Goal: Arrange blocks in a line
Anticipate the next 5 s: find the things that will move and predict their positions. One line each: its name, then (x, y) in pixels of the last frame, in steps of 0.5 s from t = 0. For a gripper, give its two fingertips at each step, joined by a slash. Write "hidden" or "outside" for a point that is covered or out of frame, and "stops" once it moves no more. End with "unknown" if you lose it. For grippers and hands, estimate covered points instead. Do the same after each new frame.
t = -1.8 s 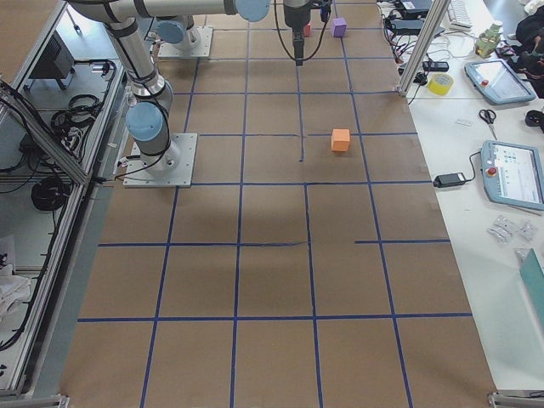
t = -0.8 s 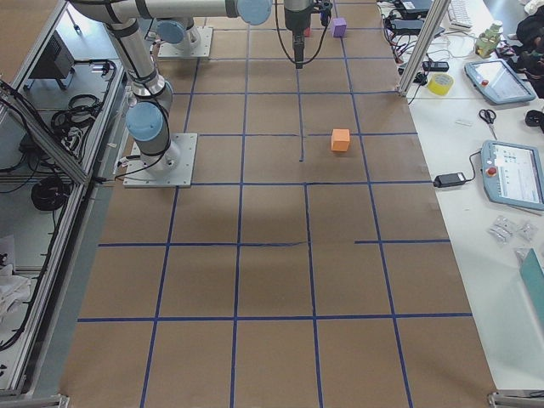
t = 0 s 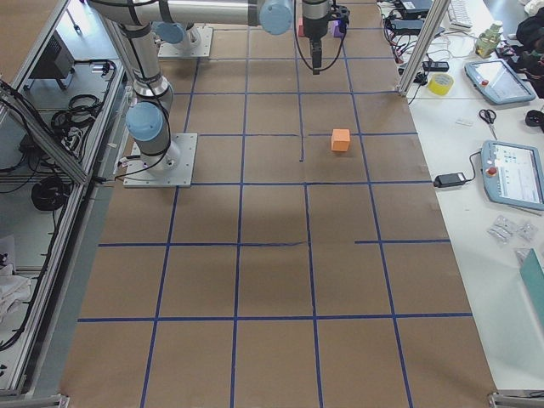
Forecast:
orange block: (340, 140) (340, 140) (340, 140) (340, 140) (340, 140) (339, 122) (338, 101) (336, 83) (331, 83) (327, 82) (326, 82)
robot's right gripper: (314, 57)/(316, 74) (340, 94)/(342, 111) (346, 123)/(347, 140) (344, 130)/(345, 147) (339, 136)/(339, 149) (342, 131)/(342, 141) (340, 100)/(343, 110) (332, 76)/(337, 85) (328, 76)/(332, 85) (325, 78)/(327, 87) (324, 79)/(327, 88)

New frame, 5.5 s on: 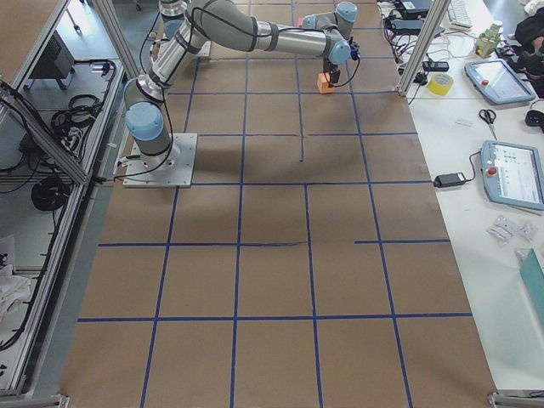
orange block: (326, 82) (326, 82) (326, 82) (326, 82) (326, 82) (326, 82) (326, 82) (326, 82) (325, 72) (325, 64) hidden
robot's left gripper: outside outside outside/(314, 5) (320, 34)/(326, 44) (325, 56)/(332, 66) (326, 68)/(333, 79) (327, 72)/(334, 83) (326, 76)/(331, 86) (326, 71)/(329, 78) (327, 47)/(330, 53) (327, 27)/(329, 33)
robot's right gripper: (326, 72)/(330, 85) (332, 57)/(335, 72) (327, 36)/(329, 52) (310, 43)/(311, 60) (312, 50)/(313, 67) stops

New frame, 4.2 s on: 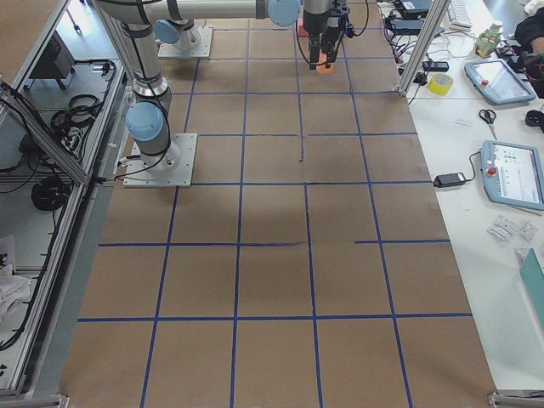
orange block: (325, 64) hidden hidden hidden (320, 25) stops
robot's left gripper: (325, 60)/(329, 67) (328, 35)/(331, 42) (327, 20)/(329, 27) (327, 12)/(327, 18) (326, 16)/(326, 21) (325, 21)/(325, 26) (324, 24)/(324, 29) (324, 24)/(324, 30) (326, 21)/(326, 27) (325, 14)/(325, 21) outside/(318, 6)

